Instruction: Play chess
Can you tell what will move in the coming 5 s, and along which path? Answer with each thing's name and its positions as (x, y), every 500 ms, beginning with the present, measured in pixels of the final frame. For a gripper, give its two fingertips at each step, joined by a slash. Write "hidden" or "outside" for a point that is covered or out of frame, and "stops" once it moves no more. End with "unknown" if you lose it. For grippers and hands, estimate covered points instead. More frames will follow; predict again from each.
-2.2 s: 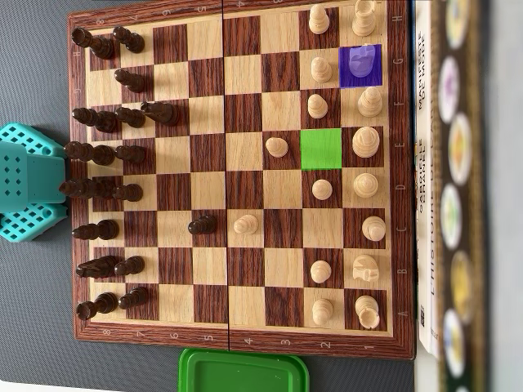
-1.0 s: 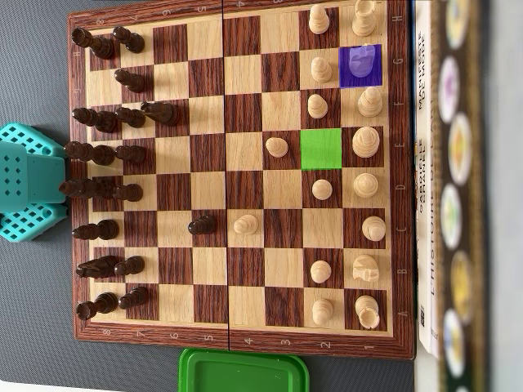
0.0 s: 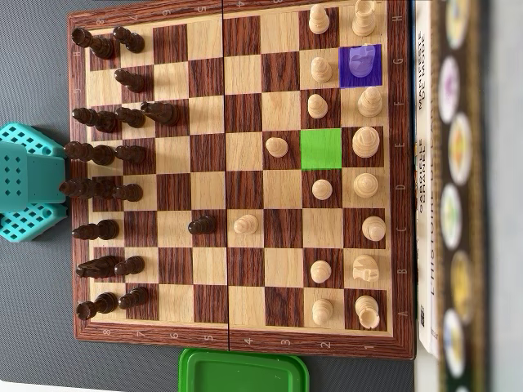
gripper: outside outside outside (134, 130)/(133, 166) (158, 80)/(162, 108) (157, 66)/(163, 92) (184, 31)/(192, 54) (237, 19)/(245, 42) (260, 9)/(267, 33) (312, 31)/(317, 55) (339, 34)/(343, 57)

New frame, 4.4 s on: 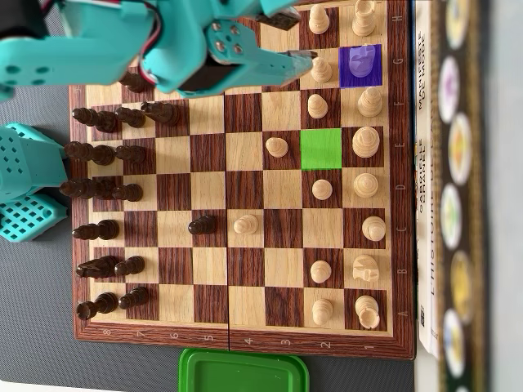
white chess knight: (362, 61) (362, 61) (362, 61) (362, 61) (362, 61) (362, 61) (362, 60) (361, 56) (360, 47) stops
gripper: (303, 23)/(308, 47) (337, 33)/(341, 57) (355, 32)/(359, 55) (362, 48)/(365, 70) (371, 49)/(375, 71) (370, 46)/(374, 68) (368, 39)/(372, 61) (369, 43)/(373, 65) (377, 43)/(378, 46) stops

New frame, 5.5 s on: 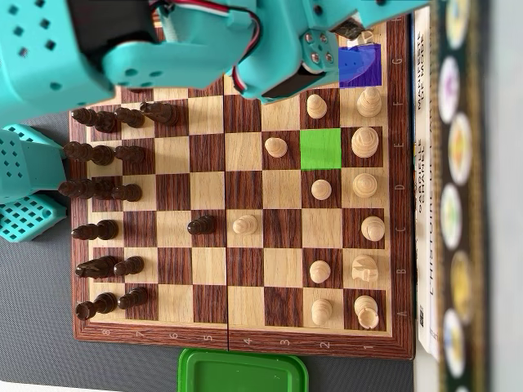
white chess knight: (361, 43) (344, 45) (324, 71) (316, 125) hidden hidden hidden (315, 144) stops
gripper: (379, 40)/(379, 40) (372, 29)/(372, 29) (344, 60)/(344, 60) (339, 110)/(339, 110) (320, 127)/(320, 127) (320, 131)/(320, 131) (330, 137)/(330, 137) (327, 141)/(327, 141) (327, 141)/(327, 141) (331, 140)/(331, 150) (331, 136)/(331, 147)

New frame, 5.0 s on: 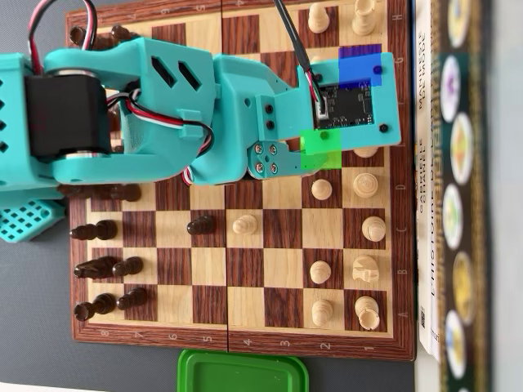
gripper: (331, 136)/(331, 147) (336, 130)/(336, 141) (325, 124)/(325, 138) (262, 156)/(262, 156) (178, 163)/(178, 169) (171, 153)/(171, 160) (164, 146)/(163, 154) outside outside outside outside

